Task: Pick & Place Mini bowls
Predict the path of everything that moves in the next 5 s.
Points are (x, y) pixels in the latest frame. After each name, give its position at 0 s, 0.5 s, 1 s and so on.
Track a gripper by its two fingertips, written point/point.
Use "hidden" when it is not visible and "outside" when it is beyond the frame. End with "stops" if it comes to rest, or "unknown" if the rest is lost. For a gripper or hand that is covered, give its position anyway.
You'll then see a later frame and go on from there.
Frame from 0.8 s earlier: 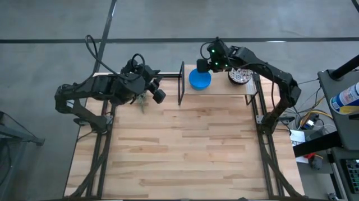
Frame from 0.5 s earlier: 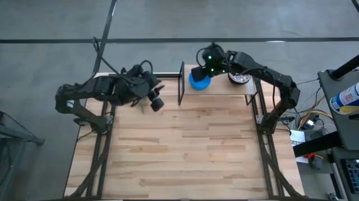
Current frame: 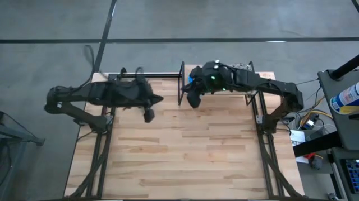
robot's left gripper: (162, 97)/(162, 97) (139, 93)/(139, 93) (134, 97)/(134, 97) (134, 103)/(134, 103) (133, 107)/(133, 107) (136, 110)/(136, 110) (141, 115)/(141, 115) stops
robot's right gripper: (183, 88)/(183, 88) (195, 84)/(195, 84) (217, 97)/(217, 97) (223, 112)/(223, 112) (224, 118)/(224, 118) stops

